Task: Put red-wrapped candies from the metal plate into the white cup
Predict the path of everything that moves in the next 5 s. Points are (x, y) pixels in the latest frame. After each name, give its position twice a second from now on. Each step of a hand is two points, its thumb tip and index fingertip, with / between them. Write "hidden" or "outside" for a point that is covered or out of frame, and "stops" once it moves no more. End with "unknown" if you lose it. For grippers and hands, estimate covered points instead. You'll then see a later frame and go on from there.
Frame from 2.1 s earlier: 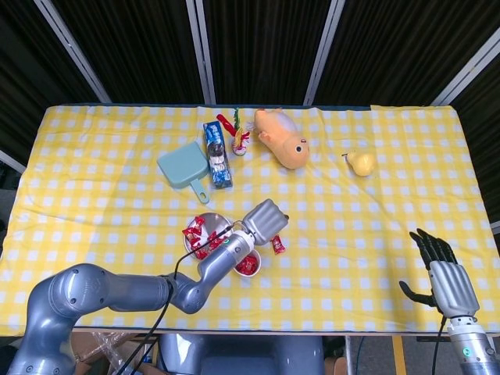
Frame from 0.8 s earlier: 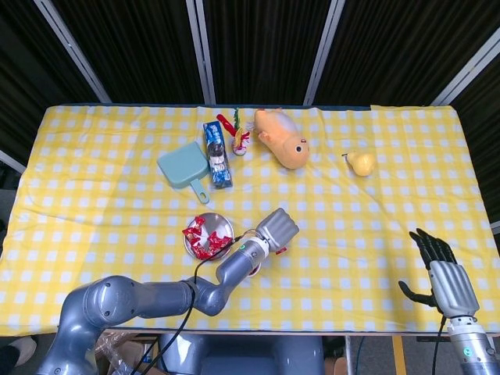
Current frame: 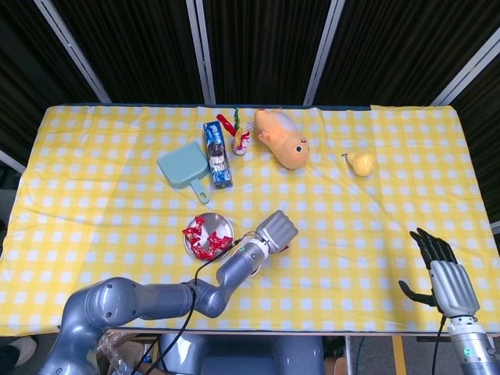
red-wrapped candy: (280, 244) (279, 232) (272, 243) (262, 255) (253, 265) stops
left robot hand: (278, 244)/(283, 237) (277, 231)/(281, 225) (268, 242)/(275, 236) (258, 254)/(266, 247) (250, 262)/(259, 252) (244, 257)/(260, 233) (208, 244)/(224, 213) (197, 246)/(206, 225) (208, 245)/(215, 231) (209, 244)/(215, 235) (207, 242)/(212, 235)

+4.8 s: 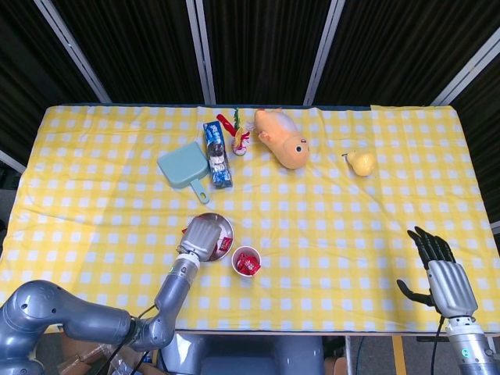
left robot hand: (209, 243)/(213, 236) (204, 242)/(210, 234) (202, 238)/(207, 230) (215, 237)/(221, 230) (248, 252)/(256, 245) (251, 262)/(259, 255) (249, 261)/(258, 254) (248, 262)/(258, 254) (248, 265)/(265, 248) (244, 260)/(262, 229) (188, 261)/(200, 215)

